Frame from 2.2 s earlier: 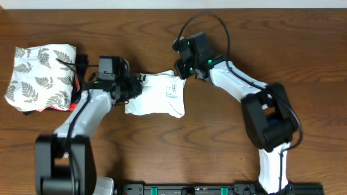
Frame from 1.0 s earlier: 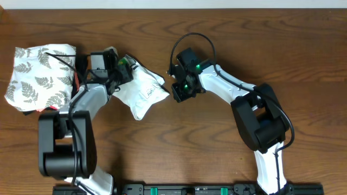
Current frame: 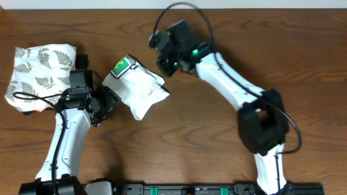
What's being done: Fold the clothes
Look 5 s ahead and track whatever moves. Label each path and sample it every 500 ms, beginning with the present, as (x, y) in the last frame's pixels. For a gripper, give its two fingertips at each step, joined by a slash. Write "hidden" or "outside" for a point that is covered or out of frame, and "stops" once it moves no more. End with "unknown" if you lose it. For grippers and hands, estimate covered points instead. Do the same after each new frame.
white T-shirt with green print: (137, 87) (137, 87) (143, 85) (140, 88) (138, 90) (139, 92) (141, 94) (141, 99) (99, 73) (66, 69) (43, 76)
robot's left gripper: (103, 113)/(117, 97) (106, 108)/(119, 93) (111, 101)/(126, 87) (117, 100)/(133, 87) (120, 94)/(137, 84) (117, 95)/(134, 86) (135, 87)/(135, 87) (133, 88)/(133, 88) (98, 59)/(99, 59) (41, 55)/(42, 54) (23, 73)/(23, 72)
robot's right gripper: (155, 65)/(155, 65) (151, 84)/(151, 84) (158, 82)/(158, 82) (155, 93)/(155, 93) (151, 99)/(151, 99) (152, 100)/(152, 100) (154, 102)/(154, 102) (175, 90)/(175, 90) (204, 69)/(204, 69) (217, 73)/(217, 73) (219, 75)/(219, 75)

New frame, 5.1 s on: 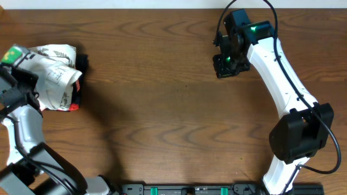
white T-shirt with green print: (39, 77) (40, 80) (39, 82) (39, 84) (38, 86) (40, 78) (52, 72) (46, 84) (46, 87) (46, 89) (46, 90)
folded fern-print garment: (42, 77) (42, 77) (41, 78) (41, 78) (40, 79) (42, 76) (45, 77) (46, 87) stops
folded dark and red clothes: (54, 84) (54, 84) (54, 84) (54, 84) (54, 84) (54, 83) (54, 84) (55, 92) stops
robot's left gripper: (22, 78)/(22, 77) (19, 100)/(29, 77) outside/(7, 76) (2, 69)/(25, 53) (14, 80)/(16, 79) (37, 65)/(39, 64) (49, 63)/(51, 61) (30, 75)/(43, 65) (14, 88)/(29, 74) (18, 109)/(31, 96) (10, 96)/(28, 74)
robot's right gripper: (219, 75)/(219, 75) (219, 75)/(219, 75) (219, 75)/(219, 75) (219, 74)/(219, 74) (219, 74)/(219, 74) (218, 74)/(218, 74) (218, 74)/(218, 74) (219, 74)/(219, 74) (219, 75)/(219, 75) (219, 75)/(219, 75) (214, 64)/(217, 63)

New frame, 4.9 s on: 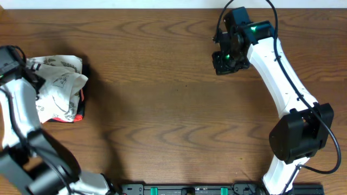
robot's left gripper: (14, 103)/(31, 83) (39, 66)/(67, 52) (78, 58)/(108, 53) (82, 78)/(112, 74) (89, 123)/(117, 116) (91, 131)/(119, 123) stops
robot's right gripper: (217, 69)/(218, 69) (221, 36)/(243, 34) (259, 36)/(286, 39) (264, 49)/(294, 52) (264, 106)/(298, 106) (262, 131)/(295, 131) (266, 138)/(300, 139) (266, 122)/(300, 123) (256, 107)/(288, 105) (254, 109)/(286, 107) (254, 109)/(286, 107)

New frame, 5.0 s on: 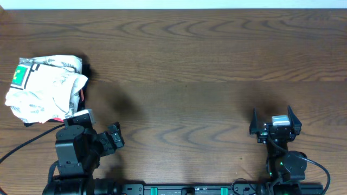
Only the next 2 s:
robot's left gripper: (91, 131)/(119, 123) (87, 136)/(116, 129) (88, 117)/(116, 113) (90, 110)/(119, 108) (90, 111)/(119, 109)

